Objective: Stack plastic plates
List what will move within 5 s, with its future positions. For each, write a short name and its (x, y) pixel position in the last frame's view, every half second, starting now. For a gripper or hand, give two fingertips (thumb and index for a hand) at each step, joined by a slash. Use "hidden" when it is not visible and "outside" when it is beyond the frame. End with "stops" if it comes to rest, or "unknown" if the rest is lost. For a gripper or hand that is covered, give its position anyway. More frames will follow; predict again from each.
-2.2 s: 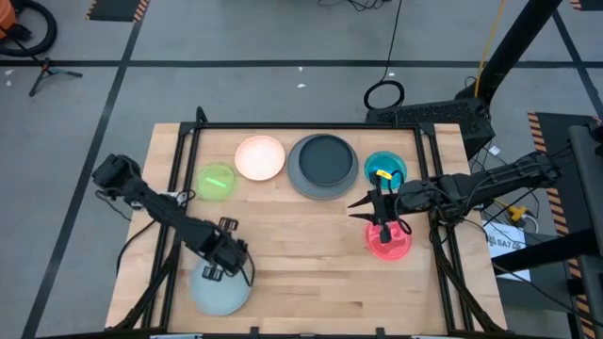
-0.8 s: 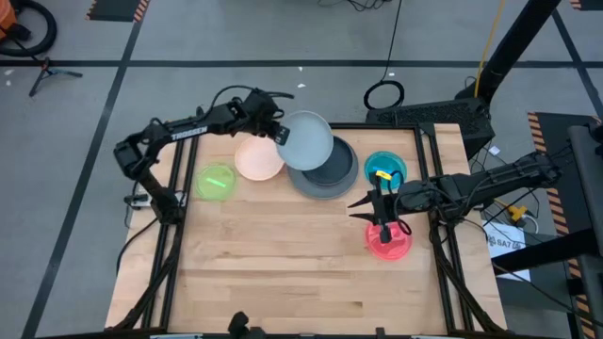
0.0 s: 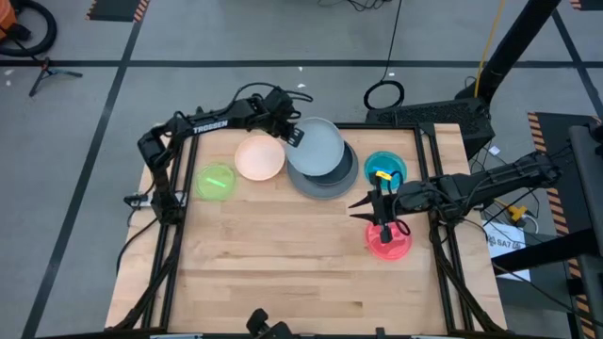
light blue plate: (315, 147) (318, 148) (318, 147) (321, 151) (325, 157) stops
pale pink plate: (260, 157) (260, 157) (260, 157) (260, 157) (260, 157) (260, 157) (260, 157) (260, 157) (260, 157) (260, 157) (278, 154)
robot's left gripper: (292, 134)/(293, 135) (294, 136)/(295, 136) (295, 135)/(296, 136) (294, 134)/(298, 136) (297, 136)/(301, 140) (301, 155)/(303, 162) (271, 167)/(273, 174) (266, 181)/(267, 188) (264, 178)/(265, 184) stops
robot's right gripper: (350, 214)/(349, 208) (350, 214)/(349, 208) (350, 214)/(349, 208) (350, 214)/(349, 208) (350, 214)/(349, 208) (350, 214)/(350, 208) (346, 203)/(347, 197) stops

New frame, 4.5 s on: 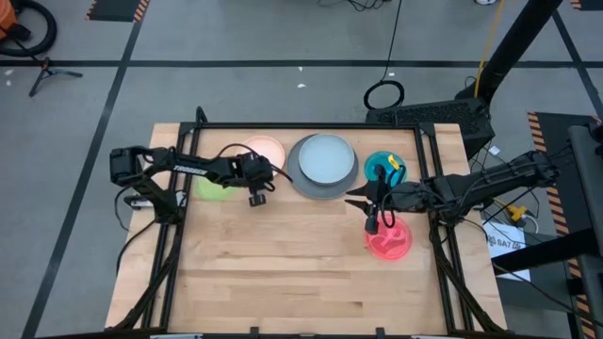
pale pink plate: (260, 157) (278, 154) (295, 150) (304, 153) (310, 156) (316, 159) (316, 156) (316, 157) (320, 158) stops
robot's left gripper: (264, 180)/(265, 183) (265, 181)/(265, 181) (293, 178)/(293, 178) (316, 175)/(317, 175) (320, 176)/(320, 177) (320, 175)/(320, 177) (323, 168)/(323, 170) (322, 164)/(324, 168) (315, 159)/(318, 166) (284, 144)/(287, 152) (258, 162)/(261, 169)
robot's right gripper: (345, 200)/(346, 194) (345, 200)/(346, 194) (345, 200)/(346, 194) (345, 200)/(346, 194) (345, 199)/(346, 193) (345, 199)/(346, 193) (345, 199)/(346, 193) (345, 199)/(346, 193) (345, 199)/(346, 193) (348, 164)/(349, 163) (328, 151)/(328, 151)

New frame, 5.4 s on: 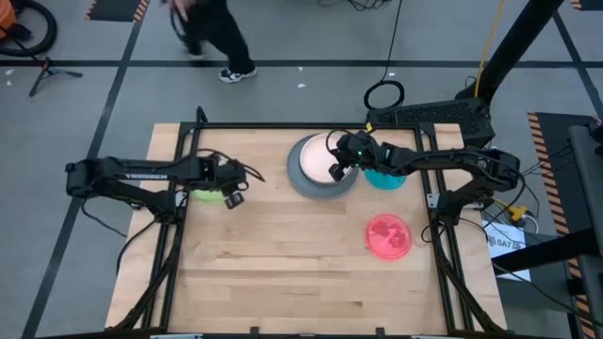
translucent green plate: (212, 182) (212, 182) (212, 182) (212, 182) (212, 182) (213, 182) (215, 183) (235, 175) (276, 159) (304, 146) (316, 148)
hand on the right: (176, 11)/(184, 19) outside outside outside outside outside (54, 9)/(62, 12) outside outside outside outside
robot's left gripper: (233, 178)/(236, 184) (224, 179)/(229, 183) (216, 185)/(221, 188) (226, 188)/(231, 192) (227, 190)/(232, 194) (226, 189)/(233, 195) (228, 192)/(233, 195) (243, 191)/(243, 191) (279, 176)/(279, 176) (308, 163)/(308, 163) (320, 166)/(320, 166)
robot's right gripper: (330, 150)/(330, 150) (328, 152)/(328, 152) (328, 152)/(328, 152) (328, 152)/(328, 152) (328, 152)/(328, 152) (328, 152)/(328, 152) (328, 153)/(328, 152) (333, 151)/(333, 150) (346, 159)/(346, 159) (351, 167)/(351, 167) (352, 168)/(352, 168)

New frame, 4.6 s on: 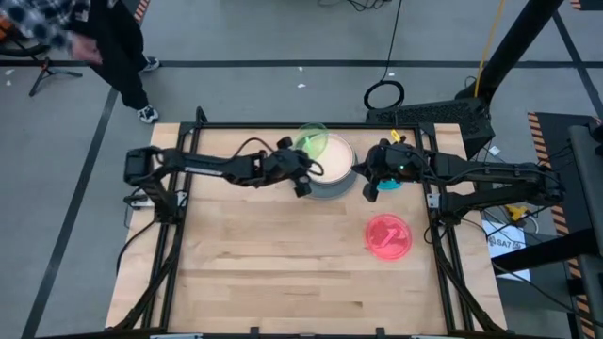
translucent green plate: (310, 143) (318, 150) (325, 156) stops
translucent teal plate: (385, 170) (385, 170) (385, 170) (385, 170) (385, 170) (385, 170) (385, 170) (386, 168) (373, 148) (340, 147) (324, 156)
hand on the left: (97, 52)/(100, 62) (104, 56)/(106, 65) (110, 59)/(111, 69) (122, 62)/(123, 71) (135, 64)/(136, 73) (150, 79)/(151, 86) (160, 102)/(164, 109) (136, 74)/(140, 85) (125, 21)/(128, 33) (123, 2)/(125, 12) (126, 41)/(127, 51)
hand on the right: outside outside outside outside (187, 8)/(192, 12) outside (189, 36)/(193, 40) (194, 35)/(199, 40) (205, 20)/(210, 24) outside outside
robot's left gripper: (312, 162)/(312, 162) (321, 167)/(321, 167) (323, 171)/(324, 173) (316, 175)/(317, 178) (286, 167)/(287, 170) (275, 176)/(276, 179) stops
robot's right gripper: (351, 167)/(351, 167) (352, 168)/(352, 168) (352, 168)/(352, 168) (353, 166)/(353, 165) (369, 168)/(369, 168) (370, 188)/(373, 184) (371, 188)/(375, 181) (373, 182)/(374, 181) (376, 159)/(377, 159) (327, 165)/(327, 165) (326, 177)/(328, 171)

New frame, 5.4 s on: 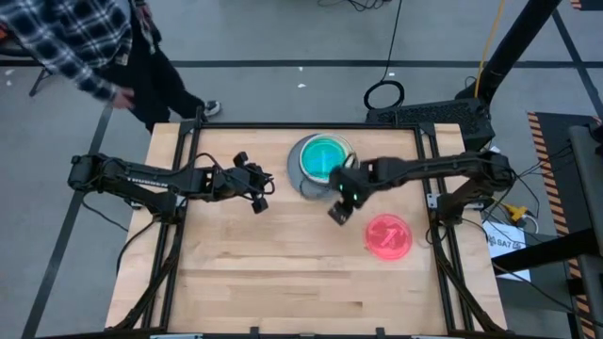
translucent hot pink plate: (388, 237) (388, 237) (387, 233) (377, 207) (338, 159) (324, 157) stops
hand on the left: (133, 92)/(133, 105) (137, 78)/(140, 89) (121, 39)/(124, 48) (94, 2)/(95, 8) outside outside outside outside outside outside outside
hand on the right: (146, 13)/(151, 20) (143, 3)/(148, 7) outside outside outside outside outside outside outside outside outside
robot's left gripper: (272, 176)/(274, 179) (273, 180)/(274, 183) (274, 179)/(275, 182) (275, 177)/(276, 180) (270, 178)/(271, 181) (244, 199)/(244, 202) (222, 200)/(222, 204) (226, 193)/(227, 196) stops
robot's right gripper: (335, 213)/(340, 207) (363, 241)/(370, 235) (365, 243)/(370, 239) (371, 213)/(371, 212) (326, 171)/(327, 168) (331, 199)/(333, 187) (369, 205)/(368, 196) (377, 210)/(377, 203) stops

